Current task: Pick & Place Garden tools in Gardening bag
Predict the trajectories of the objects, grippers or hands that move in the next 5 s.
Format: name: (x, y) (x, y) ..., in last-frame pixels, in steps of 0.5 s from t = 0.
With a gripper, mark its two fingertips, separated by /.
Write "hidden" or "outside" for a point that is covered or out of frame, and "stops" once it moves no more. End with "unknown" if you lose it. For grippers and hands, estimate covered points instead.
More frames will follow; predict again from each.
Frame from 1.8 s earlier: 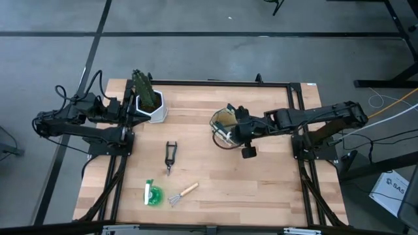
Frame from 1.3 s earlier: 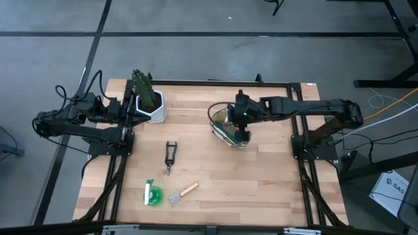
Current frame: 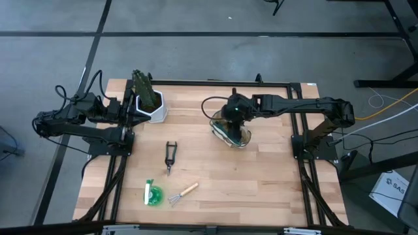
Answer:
robot's right gripper: (223, 125)/(223, 119) (210, 131)/(210, 124) (208, 144)/(207, 137) (201, 158)/(199, 151) (198, 167)/(196, 160) (197, 175)/(195, 168) (192, 193)/(187, 181) (188, 198)/(184, 187) (189, 195)/(186, 185) (190, 194)/(188, 186) (190, 194)/(190, 191)

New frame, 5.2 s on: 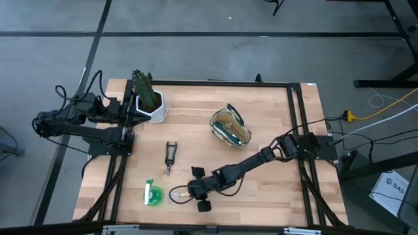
wooden-handled hand rake: (185, 195) (187, 202) (183, 204) (184, 187) (185, 170) (195, 154) (210, 134) (220, 125) (225, 122) stops
robot's right gripper: (191, 195)/(190, 193) (192, 202)/(192, 199) (191, 202)/(190, 199) (190, 182)/(190, 179) (191, 170)/(191, 167) (198, 156)/(199, 153) (215, 138)/(216, 136) (229, 131)/(230, 129) (229, 128)/(230, 126) stops

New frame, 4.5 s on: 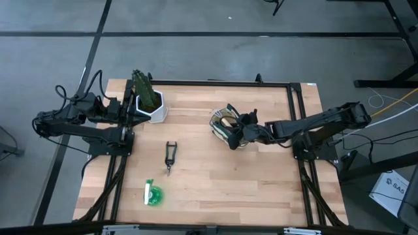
wooden-handled hand rake: (225, 122) (225, 122) (227, 125) (228, 127) (228, 130) (228, 133) (227, 135) (228, 137) stops
beige and green gardening bag: (230, 127) (230, 127) (230, 127) (229, 127) (229, 128) (229, 131) (228, 133) (228, 135) stops
robot's right gripper: (227, 126)/(229, 125) (230, 127)/(231, 125) (231, 128)/(233, 126) (235, 131)/(237, 129) (233, 131)/(238, 125) (230, 138)/(234, 128) (230, 147)/(232, 136) (231, 153)/(233, 142) (230, 155)/(231, 144) stops

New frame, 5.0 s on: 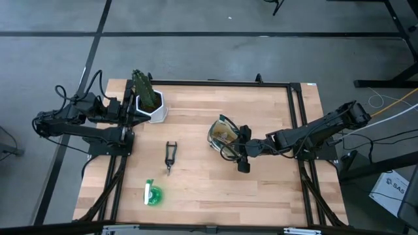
robot's right gripper: (228, 156)/(229, 145) (228, 156)/(229, 145) (228, 156)/(229, 145) (227, 156)/(228, 145) (227, 156)/(228, 145) (218, 154)/(220, 142) (212, 152)/(215, 139) (203, 168)/(205, 155) (215, 185)/(212, 172) (246, 178)/(240, 165) (251, 178)/(246, 165)

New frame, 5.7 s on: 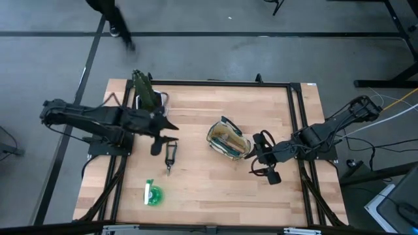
dark green pruning shears: (170, 157) hidden hidden hidden hidden (169, 153) (177, 151) (184, 149) (191, 153) (195, 149) (194, 127)
robot's left gripper: (179, 131)/(178, 140) (178, 150)/(177, 160) (172, 154)/(176, 162) (172, 151)/(176, 158) (173, 153)/(175, 157) (175, 154)/(176, 155) (182, 154)/(182, 155) (183, 151)/(184, 152) (191, 157)/(191, 158) (201, 161)/(201, 162) (198, 131)/(199, 132)
robot's right gripper: (249, 172)/(246, 159) (249, 173)/(245, 160) (248, 174)/(245, 161) (248, 174)/(244, 161) (248, 174)/(244, 161) (248, 174)/(244, 161) (258, 163)/(253, 150) (263, 154)/(259, 142) (261, 151)/(258, 139) stops

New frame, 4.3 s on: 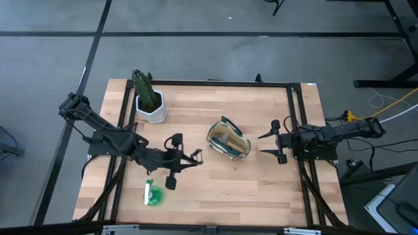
dark green pruning shears: (195, 157) (194, 136) (194, 142) (195, 167) (195, 166) (196, 158) (203, 150) (216, 143) (229, 136) (234, 134) (235, 134)
robot's left gripper: (198, 163)/(197, 164) (202, 137)/(202, 139) (197, 141)/(197, 142) (193, 174)/(192, 175) (189, 186)/(187, 187) (191, 169)/(191, 170) (205, 152)/(204, 153) (219, 149)/(219, 150) (237, 138)/(237, 139) (240, 135)/(240, 137) (234, 133)/(233, 137)

